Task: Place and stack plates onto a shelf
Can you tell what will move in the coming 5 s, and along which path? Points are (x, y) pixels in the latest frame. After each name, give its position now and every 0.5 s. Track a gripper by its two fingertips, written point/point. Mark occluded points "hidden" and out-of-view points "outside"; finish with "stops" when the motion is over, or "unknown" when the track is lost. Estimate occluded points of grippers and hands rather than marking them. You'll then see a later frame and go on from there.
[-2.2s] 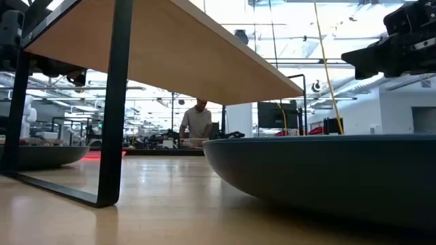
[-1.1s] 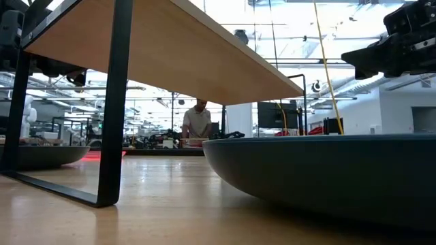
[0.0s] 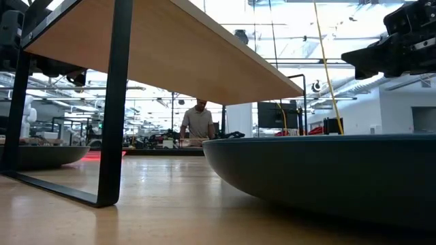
robot's left gripper: (105, 59)/(105, 59) (105, 59)/(105, 59) (105, 59)/(105, 59) (105, 59)/(105, 59) (105, 59)/(105, 59) (105, 59)/(105, 59) (105, 59)/(105, 59) (105, 59)/(105, 59) (105, 59)/(105, 59) (108, 29)/(108, 28) outside
robot's right gripper: (343, 67)/(343, 67) (343, 67)/(343, 67) (343, 67)/(343, 67) (343, 67)/(343, 67) (344, 36)/(344, 36) (328, 2)/(328, 2) outside outside outside outside outside

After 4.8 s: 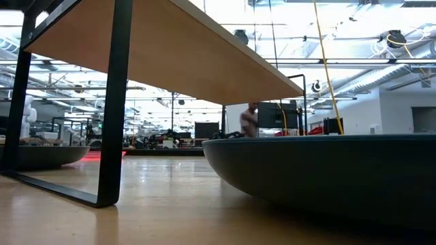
dark teal plate: (344, 177) (344, 177) (344, 177) (344, 177) (344, 177) (344, 177) (344, 177) (348, 164) (363, 101) (358, 47) (346, 4)
robot's right gripper: outside outside outside outside outside outside outside outside outside outside (411, 11)/(411, 11)

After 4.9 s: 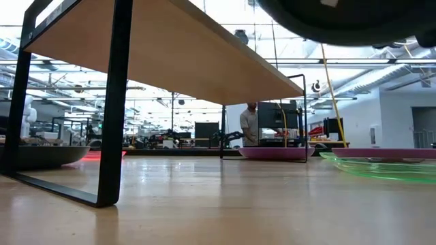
dark teal plate: (354, 3) (313, 5) (277, 9) (261, 18) (253, 25) (254, 29) (255, 28) (253, 25) (251, 21) (244, 21) (229, 19)
robot's left gripper: outside outside outside (204, 3)/outside (211, 11)/(220, 1) (214, 20)/(219, 16) (217, 25)/(218, 25) (219, 25)/(219, 25) (213, 28)/(214, 28) (205, 45)/(206, 45) (208, 31)/(208, 31)
robot's right gripper: (427, 20)/(427, 20) (364, 11)/(364, 11) (312, 43)/(312, 43) (295, 45)/(295, 45) (291, 44)/(291, 44) (291, 43)/(291, 43) (289, 42)/(289, 43) (280, 27)/(291, 41) (283, 11)/(297, 38) (286, 4)/(300, 38) (298, 11)/(310, 44)

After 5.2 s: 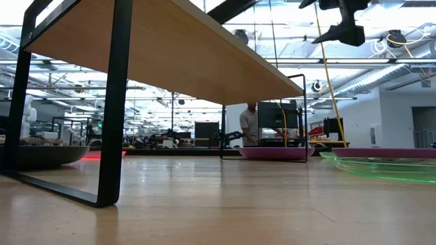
dark teal plate: (222, 16) (218, 16) (222, 23) (230, 38) (241, 45) (253, 49) (260, 47) (260, 49) (258, 55) (258, 62) (258, 62)
robot's left gripper: (197, 31)/(197, 30) (187, 41)/(188, 41) (186, 53)/(186, 53) (192, 70)/(193, 70) (197, 81)/(198, 81) (207, 86)/(208, 85) (208, 81)/(209, 79) (208, 81)/(209, 79) (203, 85)/(205, 83) (201, 87)/(207, 81) (197, 82)/(202, 75)
robot's right gripper: (300, 8)/(311, 42) (304, 20)/(317, 50) (302, 24)/(316, 53) (300, 31)/(315, 57) (300, 32)/(315, 57) (300, 33)/(315, 58) (301, 34)/(315, 59) (302, 42)/(317, 66) stops

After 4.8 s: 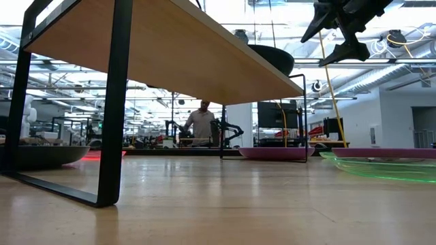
transparent green plate: (402, 169) (402, 169) (402, 169) (402, 169) (402, 169) (402, 169) (402, 169) (402, 169) (402, 169) (401, 167) (394, 159)
robot's left gripper: (200, 87)/(206, 80) (192, 73)/(197, 67) (192, 68)/(196, 62) (189, 63)/(193, 55) (168, 31)/(172, 21) (145, 19)/(147, 8) (139, 20)/(142, 10) (139, 19)/(141, 9) (141, 23)/(144, 13) stops
robot's right gripper: (302, 42)/(317, 66) (302, 42)/(317, 66) (302, 36)/(319, 64) (318, 28)/(343, 58) (363, 16)/(405, 48) (434, 57)/outside outside outside outside outside outside

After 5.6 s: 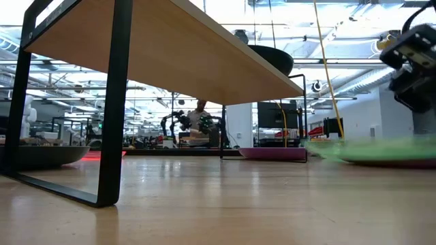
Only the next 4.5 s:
transparent green plate: (387, 150) (374, 86) hidden hidden hidden hidden hidden (194, 1) (187, 7) (178, 18)
robot's left gripper: (141, 23)/(144, 13) (141, 23)/(144, 13) (141, 23)/(144, 13) (141, 23)/(144, 13) (143, 25)/(146, 15) (146, 23)/(149, 14) (147, 26)/(151, 17) stops
robot's right gripper: outside outside (427, 28)/(427, 28) outside outside outside outside outside (228, 17)/(228, 17) (218, 25)/(218, 25)

